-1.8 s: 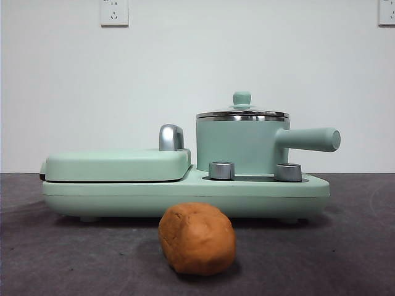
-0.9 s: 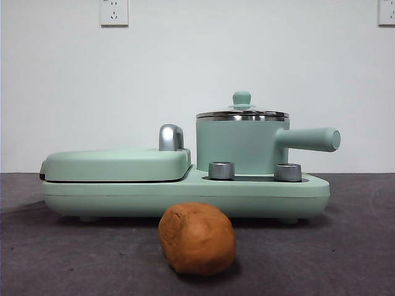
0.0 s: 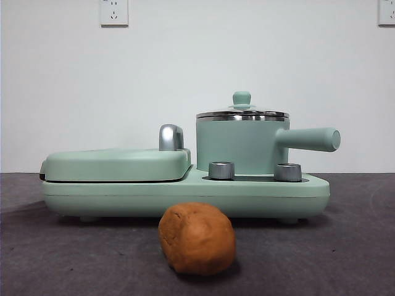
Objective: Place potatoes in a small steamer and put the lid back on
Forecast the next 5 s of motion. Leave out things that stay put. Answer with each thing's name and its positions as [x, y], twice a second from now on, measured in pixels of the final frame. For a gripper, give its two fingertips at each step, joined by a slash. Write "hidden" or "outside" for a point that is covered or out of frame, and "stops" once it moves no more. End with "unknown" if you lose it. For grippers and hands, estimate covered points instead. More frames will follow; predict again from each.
glass lid with green knob: [243, 109] [243, 109] [243, 109] [243, 109] [243, 109] [243, 109] [243, 109] [243, 109] [243, 98] [208, 65] [161, 35]
left gripper: outside outside outside [210, 87]/[249, 72] [222, 102]/[260, 93] [228, 99]/[262, 95] [232, 103]/[264, 102] [238, 104]/[257, 103] [240, 90]/[254, 88] [204, 55]/[220, 51] [158, 25]/[173, 20]

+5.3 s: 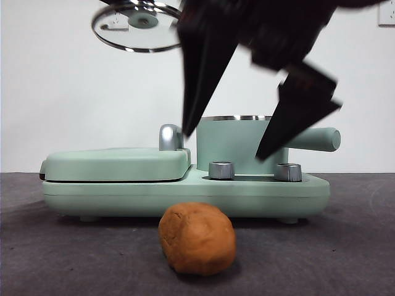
orange-brown potato: [197, 239] [197, 237] [204, 155] [243, 78] hidden hidden hidden hidden hidden hidden hidden
glass lid with green knob: [139, 26] [130, 20] [130, 20] [130, 20] [129, 22] [128, 23] [134, 24] [188, 57] [228, 87] [240, 102] [244, 107]
left gripper: [137, 17]/[152, 12] [127, 9]/[142, 4] [127, 9]/[142, 4] [126, 9]/[142, 4] [125, 11]/[141, 6] [125, 12]/[141, 7] [132, 14]/[148, 9] [184, 47]/[199, 42] [225, 78]/[239, 74] [237, 95]/[251, 92] [241, 103]/[255, 100]
right gripper: [186, 138]/[259, 160] [147, 237]/[217, 231] [181, 162]/[224, 148] [227, 83]/[258, 79] [229, 126]/[255, 123] [226, 89]/[268, 99] [317, 48]/[371, 59] outside outside outside outside

